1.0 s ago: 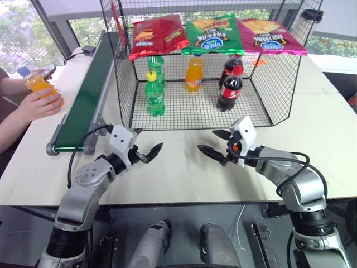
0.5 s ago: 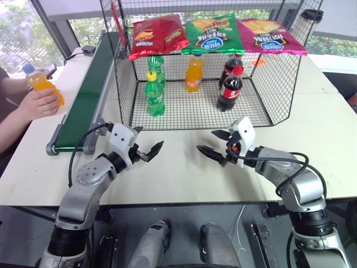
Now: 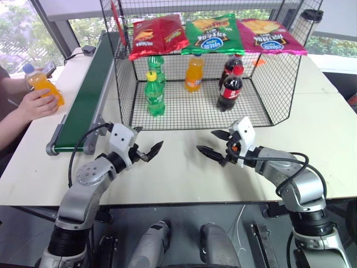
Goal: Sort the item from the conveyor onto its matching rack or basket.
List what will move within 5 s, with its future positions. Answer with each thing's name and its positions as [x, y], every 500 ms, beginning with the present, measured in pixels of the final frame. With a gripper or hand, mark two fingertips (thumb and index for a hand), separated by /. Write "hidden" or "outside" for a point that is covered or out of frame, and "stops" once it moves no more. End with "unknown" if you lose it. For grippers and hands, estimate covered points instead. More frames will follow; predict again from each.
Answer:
orange soda bottle with blue cap: [45, 87] [37, 51] [101, 30] [96, 40] [88, 53] [78, 70] [68, 89] [56, 112] [56, 114] [133, 108] [170, 126]
left gripper: [164, 141]/[143, 127] [160, 141]/[139, 126] [100, 119]/[71, 113] [76, 129]/[49, 129] [73, 133]/[45, 135] [77, 130]/[50, 132] [80, 127]/[53, 128] [82, 123]/[57, 125] [86, 117]/[61, 120] [156, 125]/[133, 115] [186, 146]/[170, 130]
right gripper: [196, 146]/[211, 132] [194, 149]/[209, 133] [182, 152]/[194, 130] [175, 149]/[186, 126] [175, 150]/[186, 127] stops
human hand on the right: [50, 90]/[54, 97] [40, 48]/[50, 53] [98, 27]/[108, 27] [52, 27]/[64, 35] outside outside outside outside outside outside outside

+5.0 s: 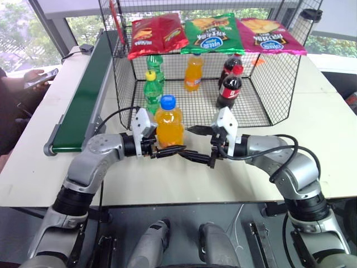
orange soda bottle with blue cap: [170, 126] [173, 135] [178, 136] [178, 135] [179, 134] [184, 128] [194, 107] [193, 96] stops
left gripper: [186, 146]/[170, 130] [184, 156]/[171, 137] [192, 156]/[176, 139] [192, 154]/[176, 138] [193, 155]/[176, 135] [181, 148]/[167, 128] [172, 129]/[153, 116] [174, 130]/[152, 119] [174, 130]/[152, 120] [173, 131]/[151, 120] [170, 141]/[150, 128]
right gripper: [176, 151]/[187, 129] [177, 154]/[188, 129] [175, 141]/[187, 118] [173, 138]/[184, 119] [173, 136]/[183, 118] [177, 128]/[189, 112] [186, 105]/[201, 95] [185, 93]/[201, 86] [183, 90]/[201, 82] [185, 93]/[204, 84] [192, 125]/[208, 113]

